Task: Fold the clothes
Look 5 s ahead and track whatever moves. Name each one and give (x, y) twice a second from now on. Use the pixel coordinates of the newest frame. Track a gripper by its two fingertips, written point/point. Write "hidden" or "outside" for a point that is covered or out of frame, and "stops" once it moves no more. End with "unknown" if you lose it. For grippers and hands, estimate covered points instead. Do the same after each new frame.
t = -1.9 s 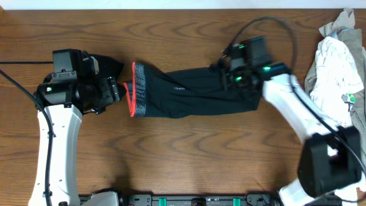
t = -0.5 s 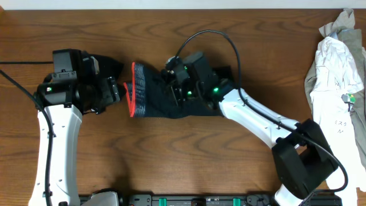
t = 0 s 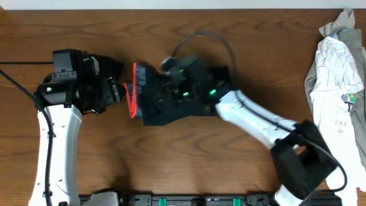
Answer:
black leggings with red and grey waistband: (177, 94) (177, 94) (188, 94) (204, 93) (211, 93) (220, 92) (219, 95) (193, 92) (189, 97) (194, 101) (194, 101)
robot's left gripper: (95, 100)/(118, 92) (95, 101)/(118, 93) (95, 101)/(118, 93) (123, 101)/(142, 93) (152, 107)/(171, 96) (170, 106)/(187, 96) (176, 109)/(176, 109) (144, 89)/(145, 89) (188, 91)/(189, 91) (193, 103)/(215, 110) (158, 85)/(179, 85)
robot's right gripper: (156, 93)/(170, 86) (221, 86)/(238, 88) (227, 97)/(227, 97) (246, 88)/(261, 92) (251, 93)/(267, 98) (251, 93)/(267, 98) (251, 94)/(267, 98) (251, 94)/(267, 99) (251, 95)/(267, 100) (251, 97)/(267, 102) (248, 94)/(255, 97)

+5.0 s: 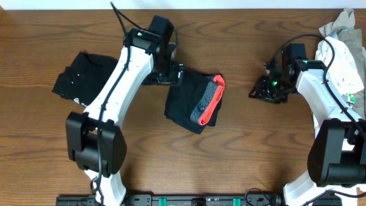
black leggings with red and grey waistband: (194, 101) (194, 101) (194, 101) (194, 101) (194, 101) (199, 102) (186, 90) (115, 72) (94, 83) stops
robot's left gripper: (158, 85)/(179, 85) (167, 97)/(179, 97) (163, 111)/(176, 111) (152, 105)/(173, 104) (168, 100)/(189, 96) (181, 103)/(189, 100) (171, 85)/(172, 85) (90, 73)/(91, 73) (55, 105)/(73, 85) (65, 91)/(94, 82) (78, 125)/(118, 129)
robot's right gripper: (248, 94)/(255, 97) (209, 82)/(210, 82) (222, 96)/(223, 96) (236, 94)/(240, 94) (234, 95)/(246, 97) (233, 96)/(246, 98) (233, 96)/(247, 98) (233, 96)/(247, 98) (233, 98)/(247, 100) (235, 82)/(249, 81) (266, 102)/(302, 89)

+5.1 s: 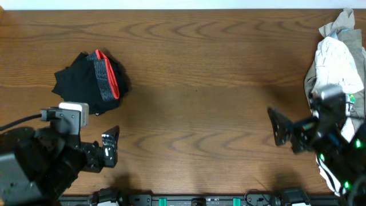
robot's left gripper: (79, 126)/(118, 129) (79, 125)/(117, 127) (79, 125)/(117, 127) (79, 125)/(117, 127) (79, 125)/(117, 127) (79, 125)/(117, 127) (78, 119)/(116, 122) (103, 117)/(134, 121) (115, 126)/(143, 131) stops
robot's right gripper: (269, 111)/(306, 98) (269, 143)/(304, 132) (272, 119)/(310, 109) (258, 136)/(289, 130) (253, 141)/(281, 135) stops

